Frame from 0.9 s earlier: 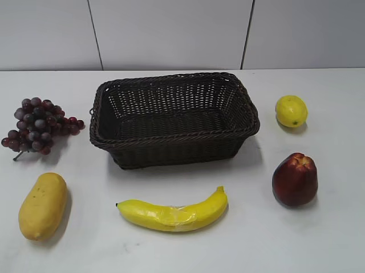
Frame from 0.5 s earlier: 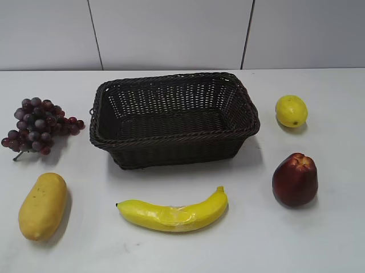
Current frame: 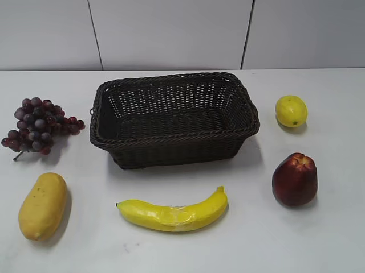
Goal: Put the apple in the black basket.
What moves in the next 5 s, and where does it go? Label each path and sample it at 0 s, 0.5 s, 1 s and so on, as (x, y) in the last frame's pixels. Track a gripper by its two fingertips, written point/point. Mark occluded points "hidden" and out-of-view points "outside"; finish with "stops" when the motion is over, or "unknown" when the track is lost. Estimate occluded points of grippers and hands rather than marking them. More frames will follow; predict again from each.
dark red apple: (295, 180) (295, 180) (295, 180) (296, 180) (298, 181) (266, 161) (227, 137) (190, 114) (187, 116) stops
robot's right gripper: outside outside (303, 146)/(339, 138) (286, 174)/(319, 166) (285, 176)/(316, 169) (275, 60)/(309, 55) (190, 57)/(220, 50) (179, 112)/(203, 105) (173, 98)/(200, 89) (235, 8)/outside (359, 19)/outside

